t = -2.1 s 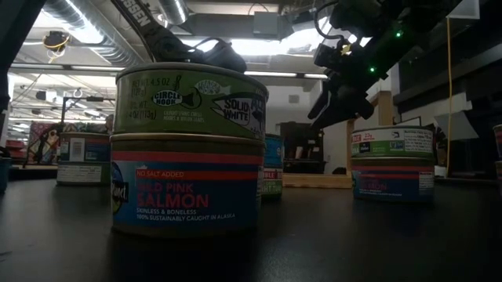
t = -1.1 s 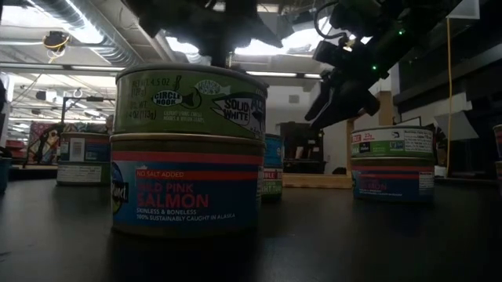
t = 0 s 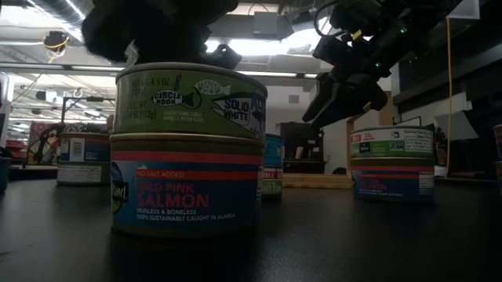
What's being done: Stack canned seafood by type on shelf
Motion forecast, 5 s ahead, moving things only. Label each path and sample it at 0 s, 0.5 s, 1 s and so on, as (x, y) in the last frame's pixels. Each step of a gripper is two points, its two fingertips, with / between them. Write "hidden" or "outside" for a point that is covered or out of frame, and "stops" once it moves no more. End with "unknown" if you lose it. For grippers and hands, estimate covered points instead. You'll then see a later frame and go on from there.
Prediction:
blue seafood can: (258, 151) (258, 151) (258, 151) (258, 151) (261, 151) (262, 152) (260, 150) (257, 135) hidden hidden hidden
left gripper: (169, 131)/(233, 125) (161, 146)/(238, 134) (162, 150)/(237, 139) (171, 159)/(243, 144) (191, 165)/(252, 148) (208, 168)/(256, 151) (221, 164)/(254, 151) (229, 146)/(255, 135) (215, 122)/(245, 117) (208, 127)/(243, 124) (206, 132)/(242, 130)

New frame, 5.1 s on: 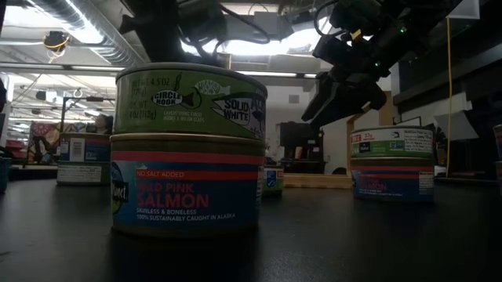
left gripper: (206, 133)/(242, 131) (207, 139)/(242, 136) (211, 144)/(246, 142) (214, 150)/(249, 147) (214, 154)/(253, 151) (212, 154)/(257, 151) (199, 133)/(251, 130) (160, 127)/(222, 123) (129, 141)/(189, 133) (114, 159)/(168, 146) (114, 159)/(170, 148)

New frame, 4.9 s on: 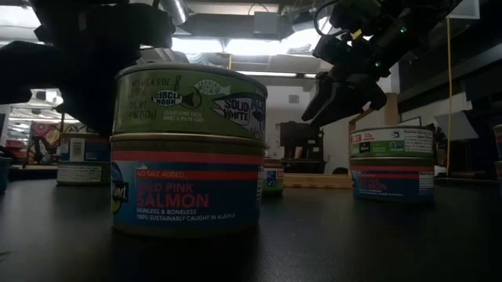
green and white tuna can: (260, 182) (260, 182) (260, 182) (260, 182) (267, 181) (275, 181) stops
left gripper: (114, 160)/(170, 148) (115, 157)/(171, 146) (119, 179)/(179, 166) (150, 186)/(199, 174) (188, 185)/(226, 175) (223, 181)/(249, 175) (218, 157)/(243, 152) (219, 146)/(243, 143) (223, 146)/(246, 144) (227, 151)/(250, 149) (226, 154)/(250, 152)

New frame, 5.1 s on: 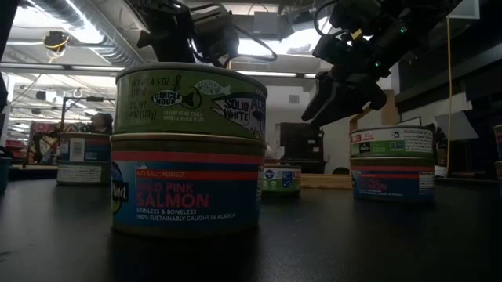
green and white tuna can: (277, 181) (277, 181) (277, 181) (277, 181) (277, 181) (278, 181) (280, 180) (276, 173) (277, 163) (278, 160) (282, 155)
left gripper: (226, 154)/(250, 152) (224, 145)/(252, 143) (222, 136)/(253, 134) (220, 132)/(256, 128) (229, 160)/(259, 153) (239, 176)/(262, 166) (250, 180)/(265, 167) (257, 173)/(272, 154) (257, 162)/(278, 140) (260, 159)/(285, 137) (264, 153)/(292, 131)
right gripper: (302, 119)/(311, 128) (302, 119)/(311, 127) (301, 119)/(311, 127) (300, 118)/(314, 122) (301, 107)/(322, 110) (303, 99)/(328, 103) (303, 99)/(327, 105) (303, 115)/(327, 123) (298, 125)/(318, 135) (290, 136)/(305, 148) (287, 133)/(296, 147)

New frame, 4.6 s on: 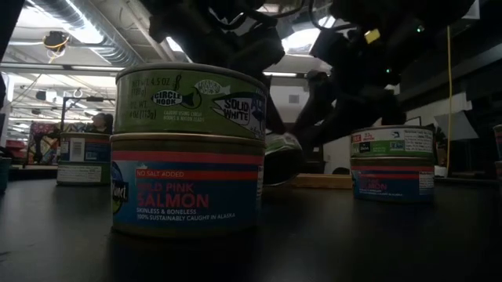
green and white tuna can: (278, 160) (283, 154) (289, 148) (289, 146) (288, 147) (288, 148) (287, 146) (284, 141) (284, 137) (289, 123) (285, 113)
left gripper: (260, 158)/(286, 136) (265, 151)/(293, 129) (270, 144)/(300, 123) (269, 142)/(300, 122) (266, 144)/(295, 128) (264, 148)/(287, 135) (262, 147)/(282, 136) (261, 141)/(280, 130) (265, 137)/(280, 127) (281, 123)/(288, 114) (281, 114)/(282, 105)
right gripper: (289, 138)/(302, 150) (287, 132)/(295, 146) (291, 126)/(298, 144) (292, 126)/(297, 143) (291, 127)/(296, 143) (290, 128)/(296, 144) (289, 126)/(292, 142) (287, 116)/(285, 135) (288, 108)/(285, 129) (293, 88)/(296, 103) (310, 46)/(313, 53)

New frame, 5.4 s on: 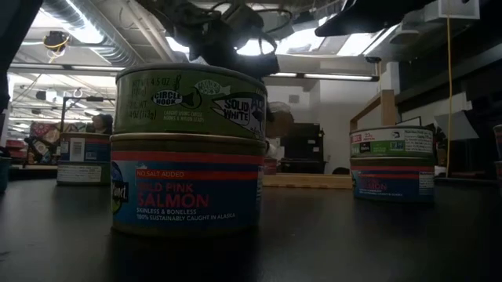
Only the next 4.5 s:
green and white tuna can: (273, 121) (286, 136) (280, 143) (274, 149) (270, 153) (270, 155) (270, 159) stops
left gripper: (271, 122)/(265, 114) (284, 136)/(278, 128) (277, 142)/(271, 134) (269, 147)/(264, 139) (266, 151)/(260, 143) (269, 154)/(261, 145) (274, 156)/(259, 147) (277, 145)/(255, 139) (274, 119)/(249, 118) (272, 93)/(244, 97)

